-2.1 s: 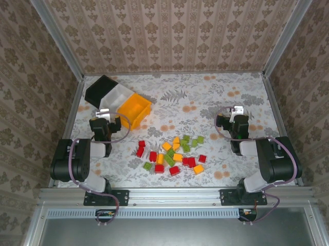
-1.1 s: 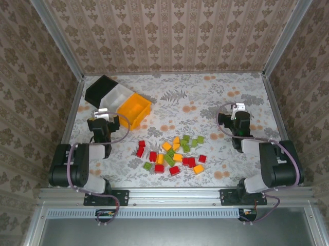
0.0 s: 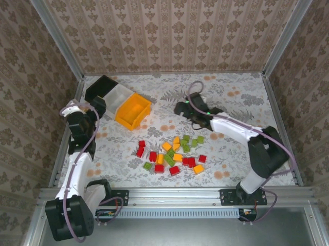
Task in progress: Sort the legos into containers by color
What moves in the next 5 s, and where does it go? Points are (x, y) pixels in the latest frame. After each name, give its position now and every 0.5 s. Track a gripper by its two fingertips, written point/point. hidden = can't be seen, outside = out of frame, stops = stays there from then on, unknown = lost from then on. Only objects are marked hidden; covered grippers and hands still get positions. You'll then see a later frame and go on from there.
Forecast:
joined black, white and yellow bins: (118, 101) (123, 103) (127, 105) (131, 107) (155, 112) (170, 116) stops
robot's left gripper: (87, 110)/(98, 98) (89, 116)/(99, 103) (93, 117)/(104, 105) (103, 117)/(115, 107) (114, 115)/(128, 107) (119, 117)/(133, 110) (123, 119)/(138, 113) (128, 121)/(143, 118) (127, 123)/(143, 120) stops
robot's right gripper: (179, 109)/(195, 115) (144, 108)/(158, 116) (147, 111)/(152, 114) (163, 109)/(165, 110) (199, 105)/(201, 106) (202, 110)/(203, 110) (198, 112)/(208, 113) (193, 135)/(203, 138) (191, 136)/(200, 139) (192, 140)/(198, 142) (195, 137)/(198, 138)

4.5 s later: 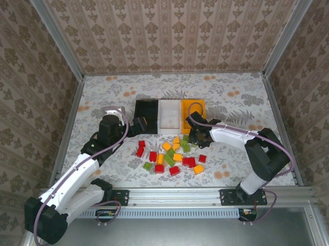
green lego brick: (194, 143) (195, 140) (191, 113) (195, 116) hidden hidden hidden (196, 116) stops
red lego brick: (140, 152) (140, 152) (140, 152) (140, 152) hidden hidden hidden hidden (173, 120) stops
robot's left gripper: (127, 124)/(143, 120) (127, 124)/(143, 120) (126, 132)/(142, 127) (125, 139)/(140, 136) (133, 149)/(146, 149) (136, 151)/(143, 152) (139, 151)/(142, 151) (164, 118)/(168, 119) (168, 114)/(176, 115) (160, 102)/(179, 105) (134, 129)/(152, 131)
robot's right gripper: (192, 140)/(198, 142) (195, 137)/(198, 138) (190, 111)/(193, 112) (187, 110)/(197, 112) (193, 115)/(203, 118) (194, 115)/(204, 118) (196, 115)/(206, 119) (204, 120)/(214, 124) (209, 121)/(220, 126) (205, 128)/(216, 132) (195, 152)/(206, 152)

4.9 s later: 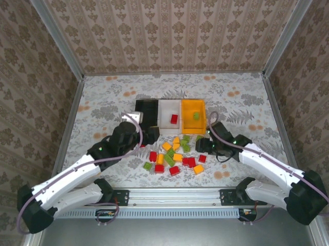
yellow lego brick: (198, 169) (198, 169) hidden hidden hidden hidden hidden (152, 113) stops
robot's left gripper: (138, 125)/(156, 127) (131, 132)/(148, 133) (129, 133)/(147, 132) (128, 133)/(146, 131) (122, 138)/(140, 135) (121, 140)/(139, 138) (121, 140)/(138, 137) (126, 136)/(143, 134) (129, 136)/(145, 134) (128, 138)/(145, 136) (128, 139)/(144, 137)
robot's right gripper: (198, 146)/(210, 148) (194, 169)/(208, 167) (195, 170)/(206, 168) (189, 158)/(196, 156) (145, 123)/(152, 121) (141, 111)/(150, 110) (142, 110)/(155, 108) (168, 121)/(181, 120) (198, 148)/(212, 149) (199, 154)/(212, 156) (202, 158)/(211, 159)

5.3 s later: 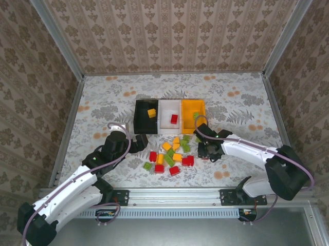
red lego brick: (205, 156) hidden (167, 115) stops
green lego brick: (199, 139) (199, 139) (199, 139) hidden hidden hidden hidden hidden (190, 114) stops
robot's left gripper: (128, 139)/(144, 136) (127, 141)/(143, 138) (124, 144)/(141, 141) (124, 143)/(140, 140) (125, 143)/(141, 140) (125, 143)/(141, 140) (125, 143)/(141, 140) (124, 144)/(141, 140) (127, 144)/(143, 143) (136, 141)/(147, 141) (142, 137)/(147, 137)
robot's right gripper: (202, 154)/(208, 155) (172, 116)/(178, 116) (161, 110)/(172, 110) (183, 126)/(196, 127) (194, 138)/(206, 140) (198, 138)/(208, 140) (199, 136)/(205, 137) (186, 111)/(192, 112) (184, 109)/(196, 111) (189, 109)/(201, 112) (191, 112)/(204, 115)

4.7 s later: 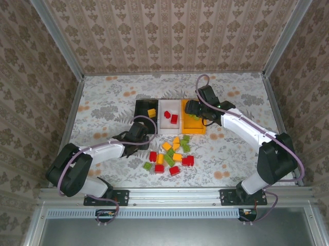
green lego brick: (186, 148) (186, 148) hidden hidden hidden hidden hidden (193, 118) (193, 120) (194, 123) (194, 124)
robot's left gripper: (138, 141)/(146, 141) (150, 122)/(155, 122) (166, 110)/(175, 111) (162, 106)/(180, 108) (140, 132)/(157, 132) (132, 136)/(149, 134) (130, 136)/(148, 135) (134, 139)/(150, 138) (145, 149)/(157, 151) (151, 152)/(160, 154) (146, 155)/(154, 157)
robot's right gripper: (189, 108)/(201, 111) (195, 117)/(207, 121) (200, 125)/(212, 129) (190, 139)/(203, 140) (182, 149)/(194, 148) (185, 148)/(191, 147) (193, 127)/(199, 127) (189, 114)/(199, 115) (190, 114)/(203, 116) stops

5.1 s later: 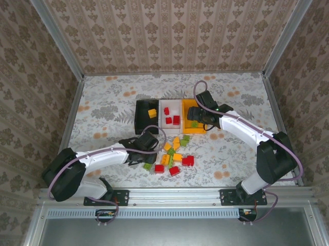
robot's left gripper: (147, 156)/(153, 157) (161, 129)/(166, 130) (168, 112)/(176, 113) (160, 112)/(178, 115) (142, 133)/(160, 135) (140, 135)/(157, 137) (139, 136)/(157, 138) (137, 139)/(155, 140) (134, 144)/(151, 145) (139, 158)/(154, 160) (139, 165)/(151, 167)
robot's right gripper: (192, 114)/(204, 117) (197, 119)/(209, 122) (201, 125)/(214, 128) (186, 139)/(198, 140) (180, 142)/(191, 144) (185, 141)/(193, 143) (189, 140)/(195, 141) (193, 110)/(199, 112) (189, 110)/(200, 113) (194, 114)/(206, 117) (195, 115)/(208, 118)

